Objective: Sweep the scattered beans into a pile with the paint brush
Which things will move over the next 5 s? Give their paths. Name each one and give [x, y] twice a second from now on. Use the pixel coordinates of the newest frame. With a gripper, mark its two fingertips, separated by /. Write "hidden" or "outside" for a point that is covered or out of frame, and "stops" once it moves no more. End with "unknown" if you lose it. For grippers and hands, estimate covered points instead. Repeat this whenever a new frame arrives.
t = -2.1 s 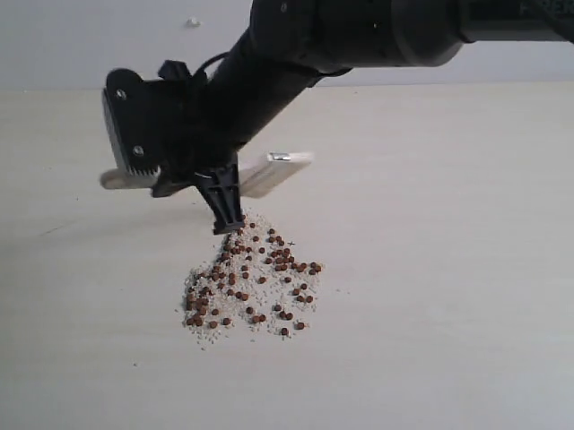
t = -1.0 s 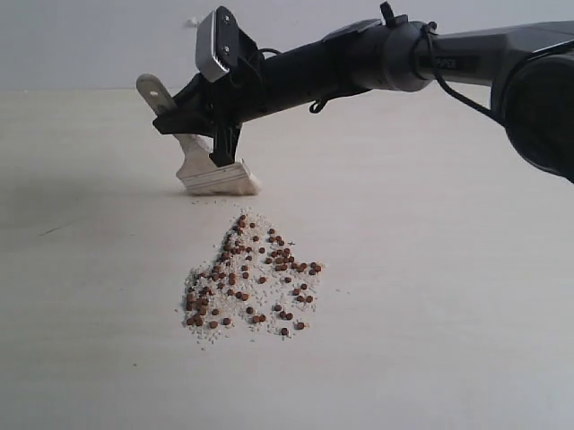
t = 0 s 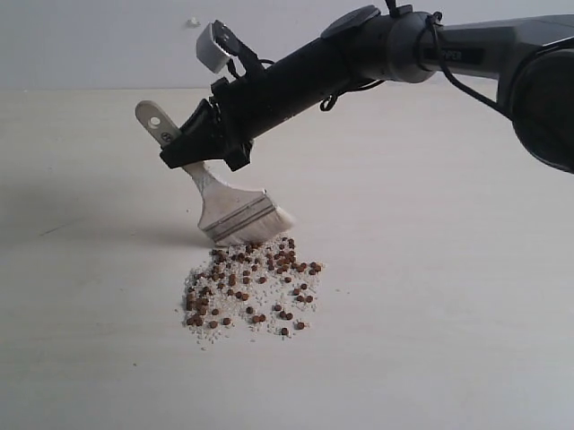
wooden paint brush: [220, 190] [252, 131] [316, 149] [334, 182] [288, 212] [263, 204] [259, 193] [263, 168] [268, 172] [270, 205] [273, 237]
brown beans and white grains: [250, 287] [250, 287] [250, 287] [250, 287] [246, 288] [240, 290] [240, 290] [240, 290] [238, 290] [235, 291] [232, 291]
robot's right gripper: [166, 160]/[166, 154] [202, 93]/[205, 87] [263, 79]/[269, 72] [316, 139]/[325, 133] [241, 159]/[250, 154] [251, 116]/[262, 112] [242, 120]/[251, 114] [204, 139]/[213, 133] [299, 113]/[310, 108] [254, 200]/[265, 196] [253, 175]/[265, 174]

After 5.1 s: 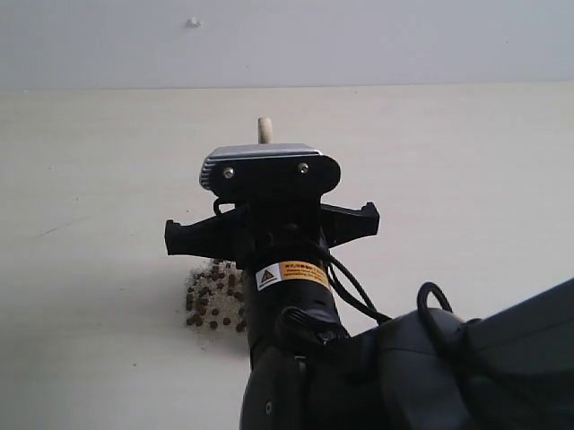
wooden paint brush: [274, 244] [208, 199] [175, 279] [184, 282] [202, 257] [192, 248] [205, 260] [219, 269] [223, 253] [248, 207] [329, 172]
brown beans and white grains: [231, 291] [228, 291] [228, 291] [228, 290] [228, 289] [228, 289] [228, 288] [228, 285] [228, 278] stops
robot's right gripper: [254, 172]/[266, 171] [150, 141]/[161, 131] [95, 209]/[98, 194] [151, 269]/[156, 260] [158, 204]/[163, 196] [147, 192]/[152, 186] [145, 254]/[148, 246] [179, 208]/[184, 202] [180, 185]/[184, 179] [159, 162]/[162, 154] [331, 109]/[340, 107]

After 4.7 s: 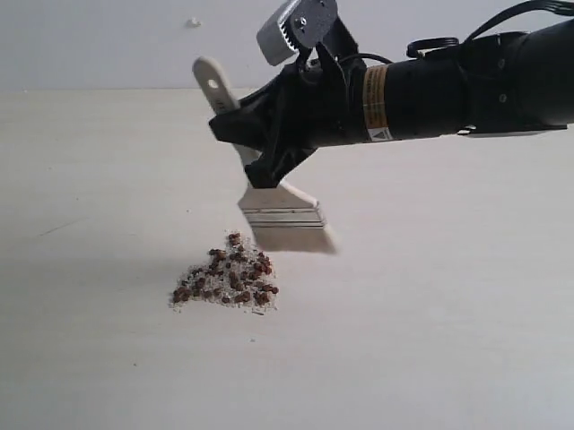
wooden paint brush: [267, 176] [370, 169] [422, 219] [372, 243] [363, 301] [367, 302] stops
robot's right gripper: [218, 125]/[223, 118] [383, 97]/[392, 97] [451, 149]/[461, 146] [343, 178]/[350, 181] [323, 237]/[330, 240] [327, 232]/[336, 237] [348, 173]/[383, 179] [485, 57]/[486, 57] [502, 73]/[502, 73] [506, 77]/[506, 77] [510, 72]/[510, 72]

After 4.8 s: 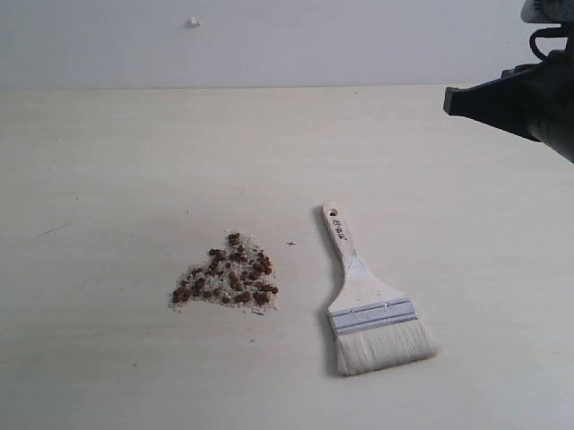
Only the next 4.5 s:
robot's right gripper: [506, 78]/[506, 78] outside outside [508, 32]/[508, 32] outside outside outside outside outside outside

